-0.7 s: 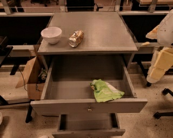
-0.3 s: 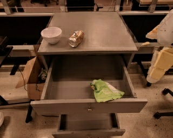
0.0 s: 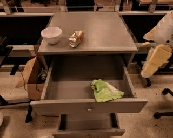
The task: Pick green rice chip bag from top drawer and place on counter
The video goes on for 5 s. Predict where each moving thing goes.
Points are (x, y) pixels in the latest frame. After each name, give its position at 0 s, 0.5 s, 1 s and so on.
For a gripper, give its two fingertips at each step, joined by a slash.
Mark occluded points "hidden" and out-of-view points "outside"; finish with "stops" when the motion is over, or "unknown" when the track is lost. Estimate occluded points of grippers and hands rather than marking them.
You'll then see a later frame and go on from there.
robot gripper: (144, 75)/(144, 37) (115, 64)/(125, 51) (97, 58)/(115, 57) (92, 60)/(114, 67) (89, 62)/(112, 71) (87, 64)/(110, 72) (87, 70)/(111, 76) (90, 76)/(115, 81) (92, 80)/(120, 83) (91, 85)/(120, 86) (92, 92)/(116, 90)

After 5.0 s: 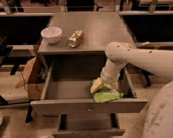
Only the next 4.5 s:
green rice chip bag: (106, 91) (105, 91) (108, 87) (116, 79) (128, 62) (129, 43) (122, 32) (115, 27) (117, 28) (120, 29)
robot gripper: (92, 92)/(116, 90) (96, 92)/(114, 91) (101, 89)/(116, 88) (110, 80)/(124, 80) (122, 63)/(138, 63) (123, 45)/(140, 44) (116, 34)/(133, 34) (109, 28)/(124, 30) (112, 29)/(125, 31) (114, 29)/(128, 32)

